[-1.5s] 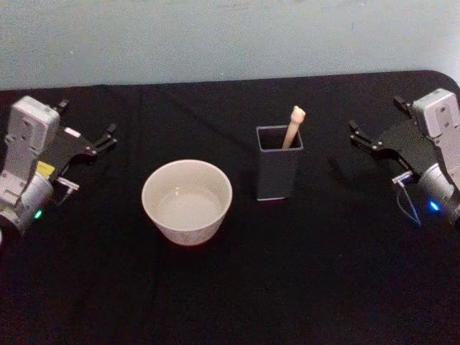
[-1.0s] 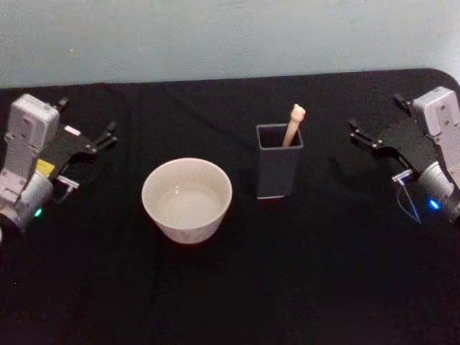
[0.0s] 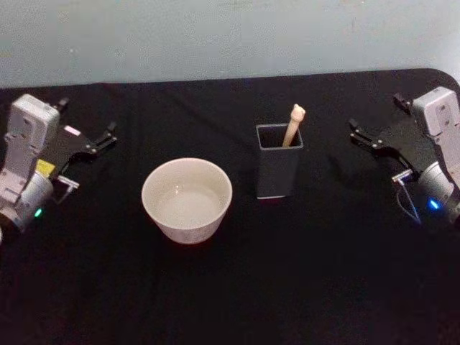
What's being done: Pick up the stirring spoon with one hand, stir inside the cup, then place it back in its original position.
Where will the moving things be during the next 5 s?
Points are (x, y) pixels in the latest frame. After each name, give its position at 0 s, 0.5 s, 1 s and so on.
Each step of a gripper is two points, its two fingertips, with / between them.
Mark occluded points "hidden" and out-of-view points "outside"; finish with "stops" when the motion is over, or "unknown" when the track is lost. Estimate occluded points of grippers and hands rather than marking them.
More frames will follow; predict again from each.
robot's right gripper: (354, 121)/(396, 97) (354, 121)/(396, 97) (346, 117)/(388, 95) (329, 133)/(366, 112) (305, 141)/(338, 122) (285, 127)/(318, 108) (277, 124)/(310, 104) (277, 124)/(310, 104) (278, 122)/(308, 105) (287, 118)/(300, 110) (291, 116)/(298, 112)

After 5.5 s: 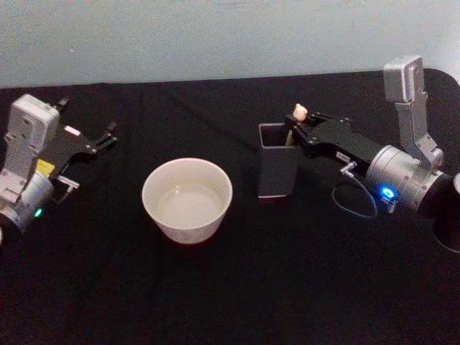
metal spoon with cream bear handle: (288, 143) (286, 136) (288, 119) (294, 101) (297, 82) (263, 89) (226, 122) (208, 154) (204, 169) (200, 172) (195, 175)
robot's right gripper: (291, 116)/(298, 112) (286, 106)/(293, 100) (291, 83)/(299, 77) (299, 64)/(308, 58) (303, 44)/(312, 37) (265, 57)/(273, 49) (218, 91)/(226, 82) (203, 130)/(209, 119) (199, 149)/(205, 139) (190, 152)/(196, 142) (184, 152)/(189, 142)

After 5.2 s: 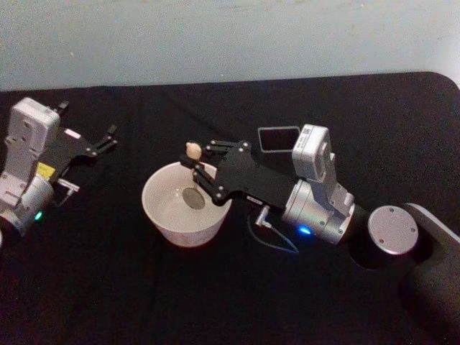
metal spoon with cream bear handle: (193, 177) (205, 178) (209, 188) (195, 195) (184, 185) (190, 177) (200, 174) (189, 179) (178, 184) (182, 174) (193, 166)
robot's right gripper: (184, 152)/(190, 142) (196, 151)/(202, 141) (202, 166)/(208, 157) (183, 173)/(189, 163) (170, 163)/(176, 153) (180, 149)/(186, 139) (192, 154)/(198, 145) (181, 167)/(187, 157) (163, 163)/(169, 153) (166, 142)/(172, 134) (184, 136)/(191, 128)

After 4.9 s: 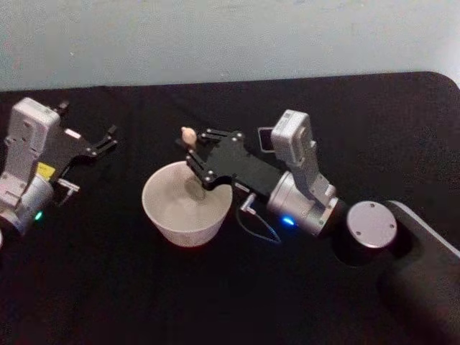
metal spoon with cream bear handle: (192, 165) (199, 173) (187, 188) (171, 182) (178, 162) (196, 166) (197, 168) (209, 130) (241, 100) (285, 86) (305, 86)
robot's right gripper: (181, 136)/(188, 128) (188, 146)/(194, 137) (174, 160)/(181, 151) (157, 156)/(164, 147) (166, 136)/(173, 128) (184, 141)/(191, 133) (185, 141)/(192, 133) (200, 98)/(208, 89) (234, 60)/(241, 51) (282, 46)/(290, 38) (304, 45)/(310, 38)

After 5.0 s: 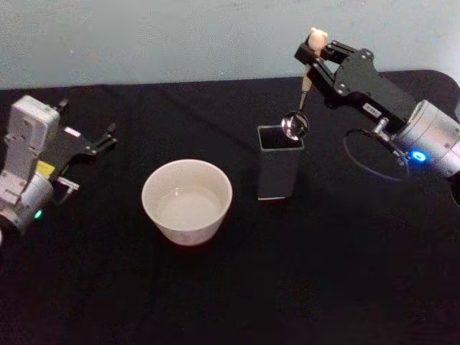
metal spoon with cream bear handle: (305, 86) (295, 95) (291, 96) (284, 104) (279, 121) (274, 137) (274, 144) (275, 147) (278, 145) (286, 144) (287, 145)
robot's right gripper: (304, 45)/(310, 38) (293, 57)/(299, 50) (287, 53)/(292, 47) (281, 63)/(286, 56) (273, 90)/(278, 83) (268, 110)/(273, 104) (267, 115)/(273, 109) (262, 118)/(276, 102) (256, 125)/(282, 96) (261, 112)/(289, 82) (312, 58)/(351, 37)

